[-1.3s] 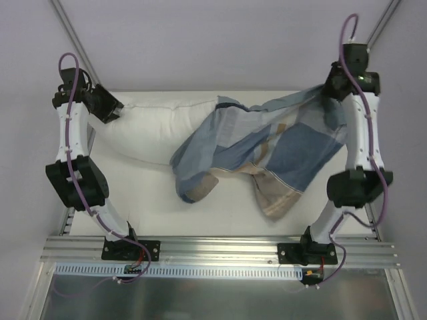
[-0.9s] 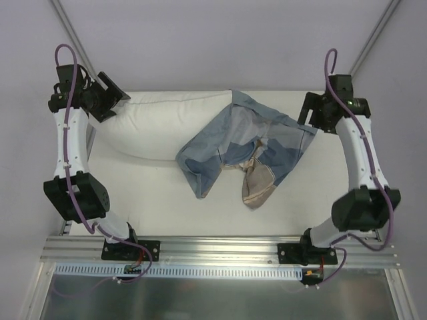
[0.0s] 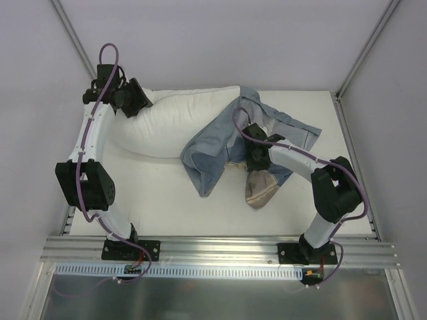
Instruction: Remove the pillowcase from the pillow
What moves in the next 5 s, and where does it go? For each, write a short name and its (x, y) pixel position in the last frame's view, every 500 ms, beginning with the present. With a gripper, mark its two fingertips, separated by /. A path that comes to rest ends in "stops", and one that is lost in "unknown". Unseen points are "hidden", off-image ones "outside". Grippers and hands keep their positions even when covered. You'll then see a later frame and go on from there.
white pillow: (180, 123) (183, 123) (177, 124) (164, 131) (154, 146) (149, 143) (148, 142) (148, 142) (153, 144) (149, 145) (148, 144)
blue and tan pillowcase: (247, 143) (244, 138) (245, 134) (249, 135) (249, 152) (247, 155) (247, 156) (257, 158) (269, 166) (271, 169) (280, 166)
robot's left gripper: (145, 111)/(153, 106) (151, 107)/(151, 106) (146, 106)/(147, 106) (123, 103)/(123, 103) (112, 121)/(123, 114) (127, 113)/(151, 105) (153, 138)/(154, 138) (151, 138)/(151, 138) (142, 137)/(143, 137) (135, 128)/(137, 127) (138, 142)/(157, 133)
robot's right gripper: (252, 169)/(258, 169) (284, 158)/(284, 158) (337, 152)/(337, 152) (374, 143)/(374, 143) (347, 160)/(350, 162) (249, 146)/(274, 146) (215, 142)/(234, 139) (244, 144)/(244, 144) (309, 138)/(309, 138) (279, 129)/(303, 134) (235, 165)/(249, 165)

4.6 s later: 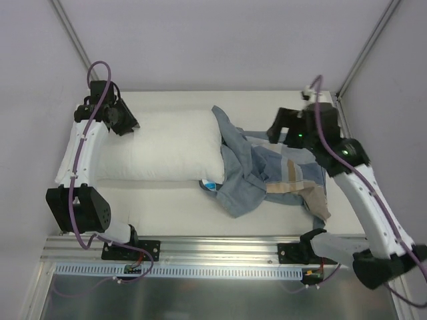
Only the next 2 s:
white pillow: (148, 145) (147, 143) (147, 142) (153, 131) (158, 123)
blue and tan pillowcase: (272, 169) (281, 165) (291, 161) (298, 165) (301, 170)
robot's left gripper: (133, 129)/(139, 126) (140, 142)/(157, 134) (143, 127)/(143, 127) (139, 105)/(139, 104) (136, 110)/(155, 96)
robot's right gripper: (269, 132)/(293, 135) (237, 166)/(246, 166) (317, 137)/(317, 137) (353, 144)/(353, 144) (328, 141)/(352, 155)

